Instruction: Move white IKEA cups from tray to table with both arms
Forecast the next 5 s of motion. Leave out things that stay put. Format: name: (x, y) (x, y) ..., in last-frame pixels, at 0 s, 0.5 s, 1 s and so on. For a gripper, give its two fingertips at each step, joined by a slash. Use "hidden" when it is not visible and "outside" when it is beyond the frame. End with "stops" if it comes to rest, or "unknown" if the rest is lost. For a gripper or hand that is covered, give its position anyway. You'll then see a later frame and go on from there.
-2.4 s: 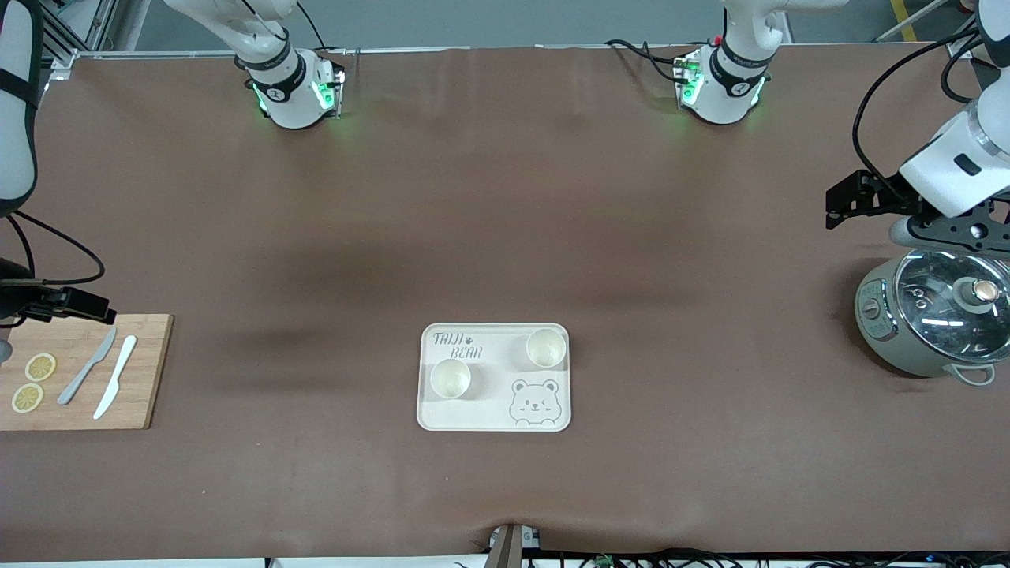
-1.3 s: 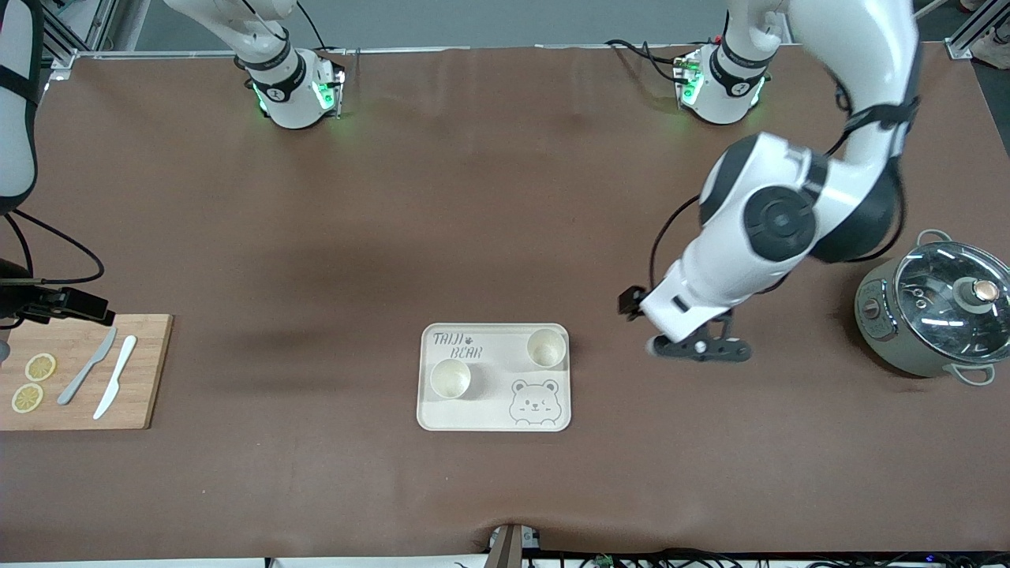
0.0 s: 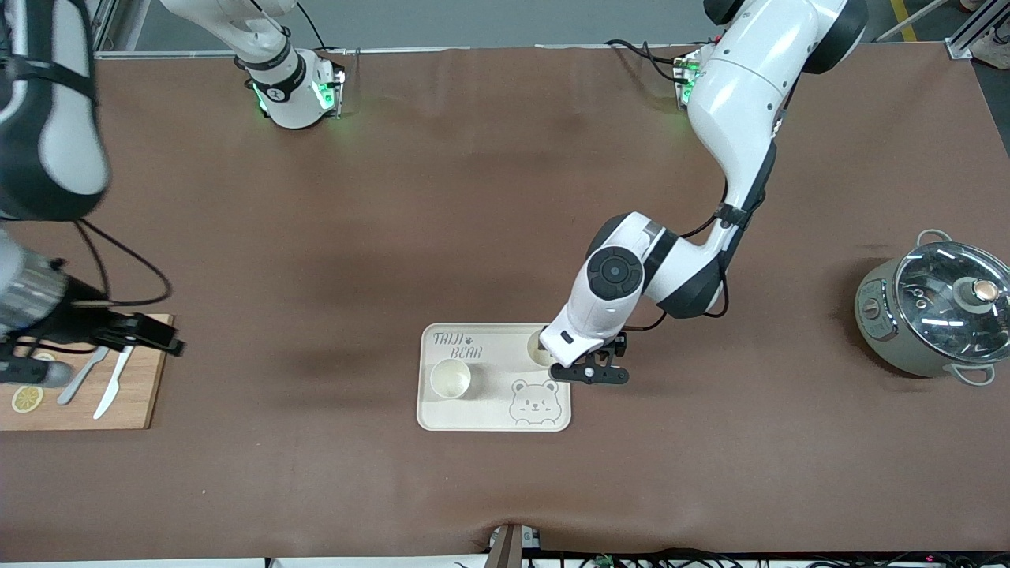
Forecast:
white cup: (450, 379) (450, 379) (450, 379) (450, 379) (450, 379) (450, 379) (450, 379) (450, 379) (427, 376) (403, 373) (346, 368)
white cup: (546, 347) (546, 347) (546, 347) (554, 348) (570, 351) (613, 340) (684, 316) (754, 292) (757, 303) (754, 317) (752, 326)
robot's left gripper: (553, 352)/(598, 356) (546, 353)/(590, 357) (541, 354)/(584, 357) (551, 359)/(571, 359) (565, 362)/(566, 362) (640, 343)/(642, 343) (724, 312)/(726, 312) (774, 297)/(776, 297) (776, 321)/(778, 322) (770, 330)/(771, 330) (767, 335)/(768, 335)
robot's right gripper: (125, 346)/(176, 349) (285, 365)/(331, 376) (353, 384)/(395, 396) (378, 388)/(419, 398) (398, 383)/(438, 391) (407, 378)/(448, 385) (406, 378)/(446, 385) (416, 382)/(445, 387) (431, 386)/(433, 387) (426, 385)/(428, 385) (279, 343)/(281, 343)

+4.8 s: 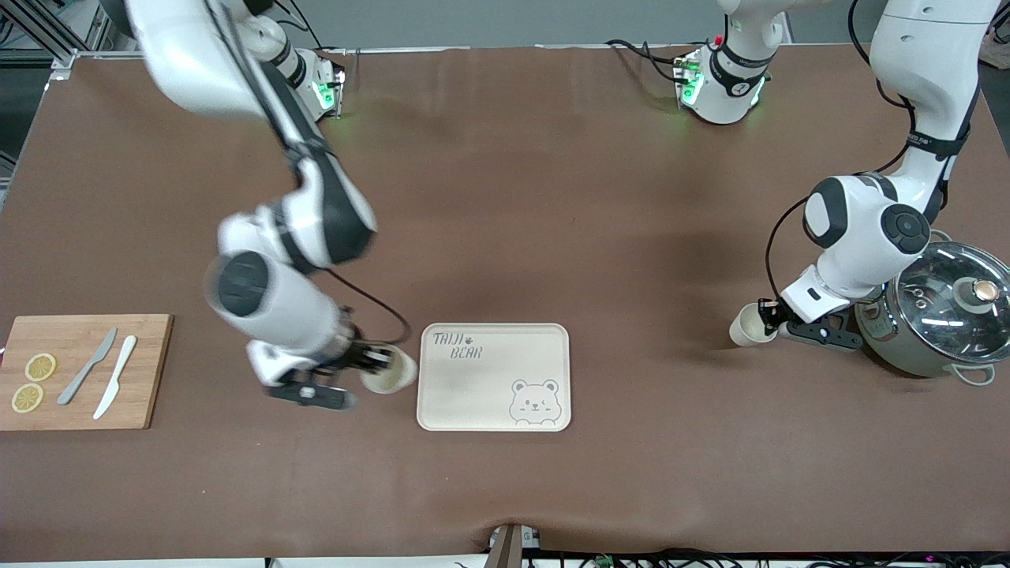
white cup: (388, 371) (281, 364) (194, 360) (213, 371) (231, 382) (246, 391) stops
robot's left gripper: (768, 332)/(770, 333) (764, 337)/(765, 338) (755, 335)/(784, 343) (778, 314)/(826, 325) (778, 320)/(831, 324) (768, 309)/(826, 313) (767, 287)/(827, 294) (763, 273)/(827, 283) stops
robot's right gripper: (372, 367)/(374, 367) (159, 337)/(161, 337) (184, 367)/(186, 367) (220, 388)/(222, 388) (232, 395)/(233, 394) (233, 396)/(234, 395) (234, 396)/(236, 396) (213, 400)/(244, 395) (165, 387)/(211, 380) (142, 385)/(190, 379) (133, 378)/(181, 380)

